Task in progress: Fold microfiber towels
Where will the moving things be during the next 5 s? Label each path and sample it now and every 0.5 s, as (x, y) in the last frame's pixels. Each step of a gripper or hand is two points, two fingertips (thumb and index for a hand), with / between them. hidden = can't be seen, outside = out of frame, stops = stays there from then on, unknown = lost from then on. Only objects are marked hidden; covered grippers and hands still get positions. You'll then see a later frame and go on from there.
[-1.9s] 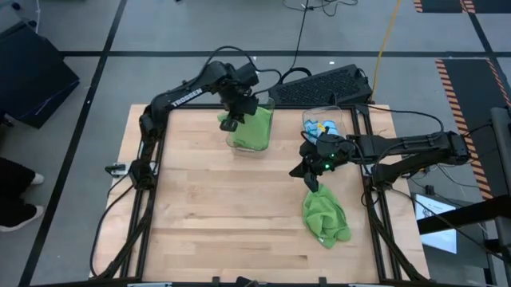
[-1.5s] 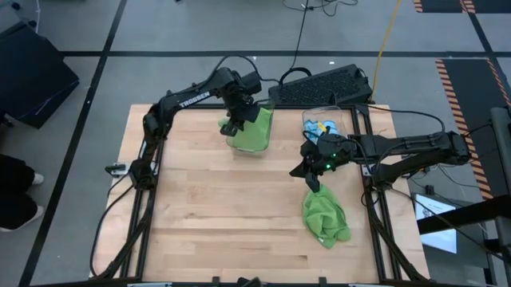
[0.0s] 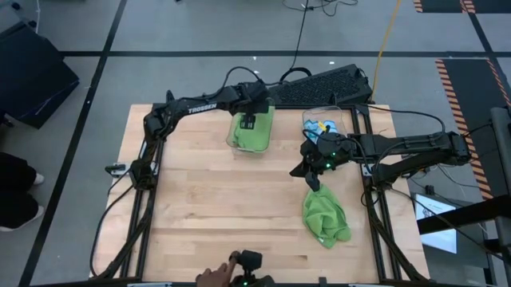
hand on the left: (226, 281)/(236, 254) (239, 283)/(244, 273) (241, 282)/(246, 272) outside outside outside outside outside outside outside outside
robot's left gripper: (254, 100)/(253, 115) (267, 109)/(268, 114) (265, 118)/(265, 118) (265, 102)/(265, 102) (256, 114)/(256, 115) (259, 161)/(259, 161) (247, 198)/(248, 199) (234, 208)/(235, 210) (236, 204)/(236, 205) (238, 196)/(239, 197) (240, 190)/(240, 191)
robot's right gripper: (290, 174)/(290, 174) (290, 175)/(290, 175) (290, 173)/(290, 173) (290, 173)/(290, 173) (293, 177)/(293, 176) (307, 202)/(309, 200) (318, 203)/(323, 198) (318, 206)/(321, 197) (317, 203)/(319, 194) (315, 201)/(316, 194) (313, 199)/(313, 199)

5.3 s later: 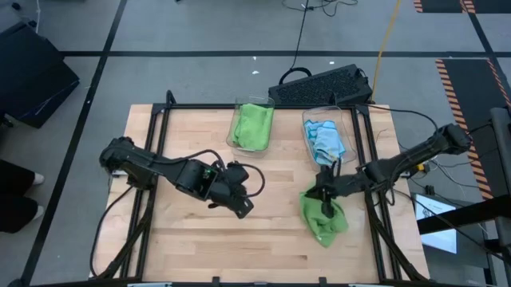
green microfiber towel: (323, 214) (302, 194) (292, 186) (288, 175) (287, 171) (285, 167) (284, 166) (282, 164) (277, 160) (264, 161) (251, 192)
robot's left gripper: (243, 187)/(244, 188) (270, 167)/(277, 178) (269, 156)/(276, 169) (264, 171)/(272, 183) (258, 174)/(267, 184) (259, 165)/(269, 173) (255, 159)/(263, 165) (255, 162)/(261, 167) (252, 161)/(252, 162) (239, 154)/(240, 154) (222, 199)/(222, 199)
robot's right gripper: (305, 195)/(305, 195) (287, 176)/(287, 176) (280, 161)/(280, 161) (282, 146)/(282, 146) (282, 138)/(282, 138) (282, 134)/(282, 134) (282, 134)/(282, 134) (283, 132)/(283, 132) (283, 132)/(283, 132) (286, 130)/(286, 130) (289, 155)/(288, 155)

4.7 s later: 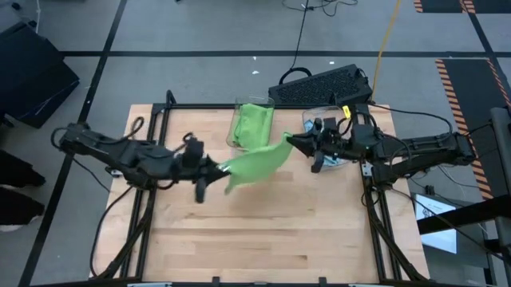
green microfiber towel: (257, 163) (251, 207) (258, 236) (257, 226) (245, 203) (244, 191) (245, 181) (247, 198) (255, 228) (266, 258) (260, 221)
robot's left gripper: (235, 169)/(235, 169) (214, 218)/(214, 218) (215, 260)/(215, 260) (225, 205)/(225, 205) (214, 200)/(214, 200) (204, 171)/(204, 171) (201, 169)/(201, 169) (203, 190)/(203, 190) (205, 270)/(205, 270) (218, 249)/(218, 249) (220, 195)/(220, 195)
robot's right gripper: (287, 136)/(287, 136) (293, 177)/(293, 177) (299, 227)/(299, 227) (283, 202)/(283, 202) (288, 202)/(287, 202) (294, 172)/(293, 172) (289, 167)/(289, 167) (287, 179)/(287, 179) (308, 228)/(307, 228) (303, 229)/(302, 229) (289, 181)/(289, 181)

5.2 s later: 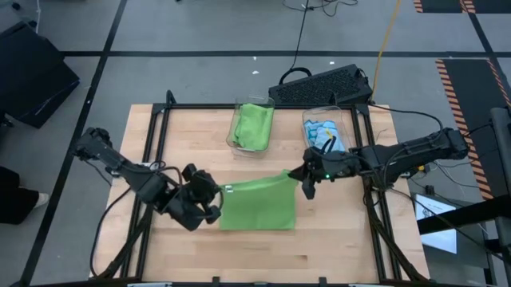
robot's left gripper: (222, 188)/(222, 188) (217, 186)/(217, 186) (217, 173)/(217, 173) (219, 182)/(219, 183) (221, 196)/(221, 196) (222, 205)/(222, 205) (222, 210)/(222, 210) (220, 210)/(220, 210) (218, 209)/(219, 211) (218, 225)/(221, 236) (224, 212)/(228, 219)
robot's right gripper: (288, 175)/(288, 174) (287, 177)/(287, 177) (285, 168)/(285, 168) (288, 178)/(288, 178) (291, 189)/(291, 189) (292, 197)/(292, 197) (291, 209)/(291, 209) (290, 211)/(290, 210) (291, 213)/(291, 212) (293, 218)/(294, 215) (290, 214)/(292, 212)

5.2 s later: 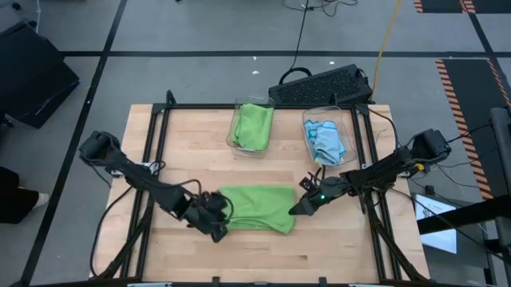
green microfiber towel: (257, 208) (255, 210) (254, 213) (252, 215) (252, 215) (252, 215) (252, 215) (251, 216) (249, 217) stops
robot's left gripper: (226, 216)/(229, 221) (225, 237)/(227, 242) (224, 218)/(227, 223) (221, 197)/(227, 205) (215, 201)/(225, 209) (217, 195)/(225, 204) (215, 203)/(219, 211) (213, 206)/(213, 206) (212, 211)/(212, 212) (210, 224)/(210, 224) (224, 238)/(225, 238)
robot's right gripper: (288, 213)/(289, 211) (288, 208)/(290, 207) (287, 206)/(289, 205) (291, 214)/(292, 213) (292, 215)/(293, 214) (292, 215)/(293, 213) (291, 213)/(292, 212) (284, 206)/(286, 205) (273, 201)/(273, 201) (269, 190)/(269, 190) (264, 181)/(264, 181)

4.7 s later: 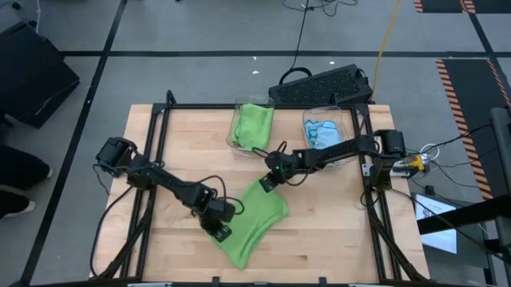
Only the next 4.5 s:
passerby's hand: outside outside outside outside (99, 58)/(105, 61) (83, 115)/(89, 117) outside outside outside outside
robot's left gripper: (214, 234)/(214, 234) (227, 234)/(227, 234) (233, 229)/(233, 229) (229, 233)/(229, 233) (226, 234)/(226, 234) (225, 235)/(225, 235) (220, 245)/(220, 245) (219, 253)/(219, 253) (229, 251)/(229, 251) (240, 244)/(240, 244)
robot's right gripper: (265, 183)/(265, 183) (264, 189)/(264, 189) (272, 219)/(272, 219) (255, 226)/(255, 226) (269, 237)/(269, 237) (271, 231)/(271, 231) (264, 201)/(265, 200) (262, 192)/(262, 192) (264, 186)/(265, 185) (267, 235)/(267, 227)

